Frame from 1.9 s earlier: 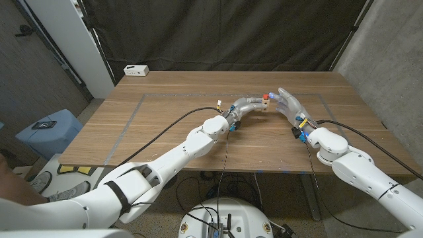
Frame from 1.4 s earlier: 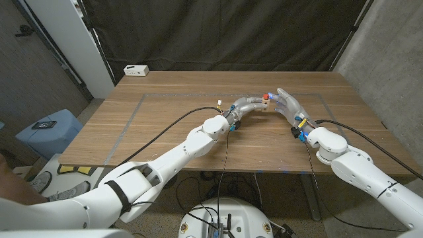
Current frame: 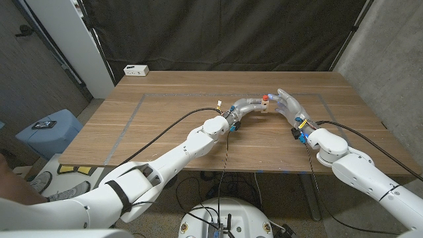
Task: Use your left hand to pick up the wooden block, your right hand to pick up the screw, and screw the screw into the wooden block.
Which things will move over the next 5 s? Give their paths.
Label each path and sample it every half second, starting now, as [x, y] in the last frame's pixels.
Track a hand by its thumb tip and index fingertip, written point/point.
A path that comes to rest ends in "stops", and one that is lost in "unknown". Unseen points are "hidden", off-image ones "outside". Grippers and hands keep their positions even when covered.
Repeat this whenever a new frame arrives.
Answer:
right hand: [279, 90]/[268, 96] [278, 91]/[266, 98] [278, 92]/[264, 100] [277, 93]/[262, 102] [279, 92]/[265, 102] [282, 92]/[269, 101] [284, 91]/[271, 100] [285, 90]/[273, 96] [283, 89]/[272, 94] [281, 89]/[270, 94] [279, 90]/[268, 96]

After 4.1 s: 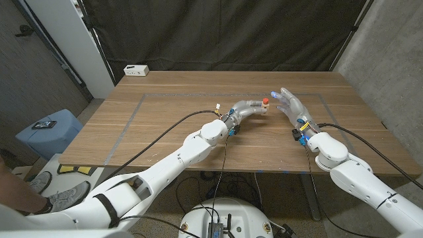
right hand: [282, 89]/[272, 93] [281, 89]/[269, 94] [279, 90]/[267, 96] [278, 91]/[266, 97] [278, 91]/[265, 98] [278, 92]/[265, 99] [279, 93]/[266, 100] [279, 94]/[266, 103] [279, 97]/[264, 107] [280, 96]/[266, 108] [284, 95]/[270, 105]

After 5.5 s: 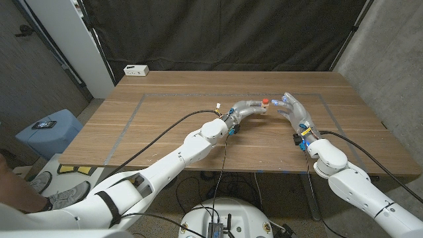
right hand: [286, 94]/[272, 102] [284, 92]/[272, 98] [282, 90]/[269, 96] [279, 90]/[266, 95] [277, 91]/[264, 96] [278, 91]/[265, 96] [279, 91]/[266, 96] [280, 91]/[267, 97] [282, 93]/[269, 99] [281, 93]/[268, 100] [281, 93]/[267, 102]

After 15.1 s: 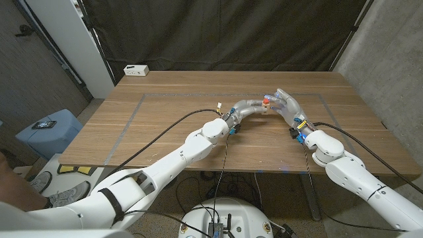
right hand: [278, 90]/[265, 97] [280, 91]/[267, 97] [281, 92]/[267, 100] [281, 93]/[267, 103] [282, 94]/[268, 104] [285, 93]/[271, 104] [288, 92]/[274, 102] [288, 92]/[273, 99] [286, 90]/[272, 98] [284, 89]/[270, 96] [282, 89]/[268, 96]

